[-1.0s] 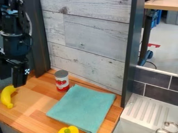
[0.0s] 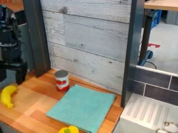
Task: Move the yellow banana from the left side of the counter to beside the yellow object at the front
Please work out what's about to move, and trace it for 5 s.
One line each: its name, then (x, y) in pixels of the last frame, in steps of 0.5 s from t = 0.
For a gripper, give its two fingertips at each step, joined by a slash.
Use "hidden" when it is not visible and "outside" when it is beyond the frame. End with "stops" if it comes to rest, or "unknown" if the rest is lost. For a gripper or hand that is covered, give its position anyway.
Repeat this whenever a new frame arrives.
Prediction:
yellow banana: (7, 96) (7, 96) (7, 96) (7, 95) (4, 93) (2, 90) (16, 105) (26, 116) (31, 120) (36, 124) (36, 126)
black robot gripper: (20, 84)/(1, 81) (15, 84)/(0, 83) (12, 91)/(0, 91) (12, 94)/(0, 96) (10, 94)/(0, 96) (9, 93)/(0, 96) (23, 108)/(9, 113) (33, 118)/(17, 124) (37, 122)/(23, 128) (42, 126)/(29, 132) (43, 126)/(29, 132)

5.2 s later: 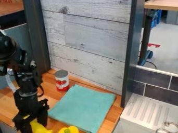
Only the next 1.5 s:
black robot gripper: (43, 126)/(28, 132) (43, 110)/(26, 121) (47, 96)/(26, 100) (51, 85)/(27, 81)

